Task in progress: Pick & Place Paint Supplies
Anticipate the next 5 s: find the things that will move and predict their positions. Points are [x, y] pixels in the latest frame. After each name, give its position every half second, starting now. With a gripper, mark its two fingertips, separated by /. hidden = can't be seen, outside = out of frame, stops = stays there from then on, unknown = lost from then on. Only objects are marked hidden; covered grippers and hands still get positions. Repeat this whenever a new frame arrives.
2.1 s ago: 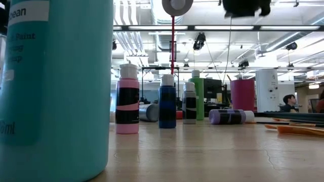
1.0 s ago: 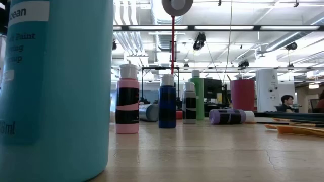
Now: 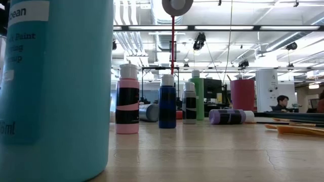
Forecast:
thin black-handled paintbrush: [297, 127] [297, 127] [297, 127] [297, 127] [297, 127] [297, 127] [297, 127] [294, 110] [290, 89] [273, 48] [256, 25]
robot's right gripper: outside outside outside [271, 39]/[274, 47] [263, 90]/[268, 91] [258, 106]/[266, 104] [273, 128]/[277, 124] [273, 132]/[275, 131] [274, 97]/[274, 97] [238, 27]/[238, 27] [237, 3]/[237, 3]

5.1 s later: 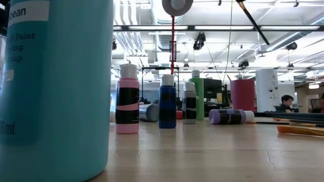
thin black-handled paintbrush: [252, 21] [250, 21] [248, 20] [241, 26] [226, 32] [222, 40] [231, 55] [238, 69] [241, 82] [242, 87] [241, 91]
robot's left gripper: [111, 12]/[110, 4] [111, 12]/[110, 4] [110, 9]/[110, 1] [109, 4]/outside stops
robot's right gripper: [238, 0]/[238, 0] outside outside [232, 7]/[233, 7] [214, 12]/[214, 12] [220, 15]/[220, 15] [230, 35]/[230, 35] [233, 51]/[233, 51] [235, 63]/[235, 63] [236, 67]/[236, 67] [236, 67]/[239, 67]

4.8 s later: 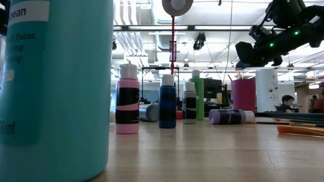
robot's left gripper: [109, 4]/outside [109, 3]/outside [109, 4]/outside [110, 10]/[110, 4] [110, 24]/[112, 17] [118, 37]/[121, 36] [129, 41]/[133, 38] stops
robot's right gripper: [236, 67]/[237, 67] [231, 53]/[236, 54] [212, 26]/[215, 30] [199, 45]/[202, 48] [196, 60]/[202, 63] [200, 52]/[206, 56] [197, 65]/[203, 67] [191, 74]/[198, 75] [188, 75]/[196, 77] stops

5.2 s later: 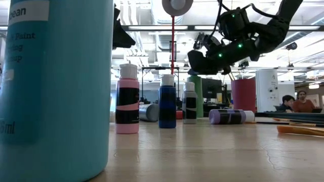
green paint bottle: [195, 94] [189, 87] [187, 82] [184, 69] [179, 58] [173, 48] [165, 40] [156, 31] [150, 25] stops
robot's left gripper: [129, 42]/[134, 38] [129, 42]/[133, 38] [129, 42]/[133, 39] [131, 38]/[135, 34] [132, 36]/[136, 32] [138, 27]/[140, 21] [142, 28]/[144, 16] [156, 35]/[157, 22] [155, 19]/[155, 4] [157, 15]/outside [157, 12]/[157, 4]
robot's right gripper: [188, 73]/[192, 73] [182, 69]/[185, 69] [180, 63]/[183, 64] [180, 48]/[183, 49] [180, 43]/[183, 45] [168, 11]/[169, 15] outside/[161, 1] outside/[147, 1] outside/[149, 0] stops

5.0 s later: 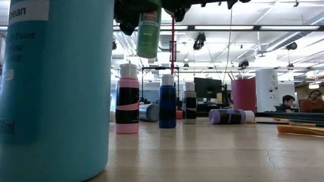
green paint bottle: [149, 25] [147, 13] [147, 9] [147, 8] [149, 9] [161, 14] [160, 11] [160, 11] [159, 12] [151, 15] hidden
robot's left gripper: [157, 12]/[157, 4] [152, 2]/outside outside outside outside outside outside outside outside outside [124, 13]/[127, 11]
robot's right gripper: outside [169, 1]/[170, 12] outside/[161, 6] [138, 4]/[143, 17] [136, 11]/[140, 16] [152, 23]/[157, 26] [151, 18]/[155, 22] [150, 19]/[155, 22] [151, 19]/[155, 23] [152, 19]/[160, 27] [165, 33]/[174, 40]

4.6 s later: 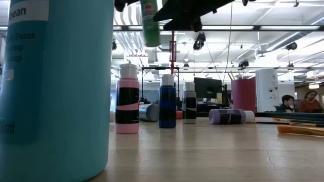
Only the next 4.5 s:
robot's left gripper: outside [119, 15]/[122, 14] [102, 33]/[107, 33] [92, 53]/[97, 52] [95, 66]/[100, 65] [97, 76]/[102, 76] [96, 78]/[101, 78] [92, 78]/[105, 78] [92, 55]/[104, 51] [98, 36]/[102, 23]
robot's right gripper: [155, 20]/[164, 28] [166, 37]/[175, 44] [169, 45]/[177, 49] [170, 47]/[177, 51] [169, 46]/[178, 51] [170, 48]/[177, 51] [172, 51]/[179, 54] [172, 51]/[179, 55] [172, 52]/[179, 55] [170, 48]/[178, 52]

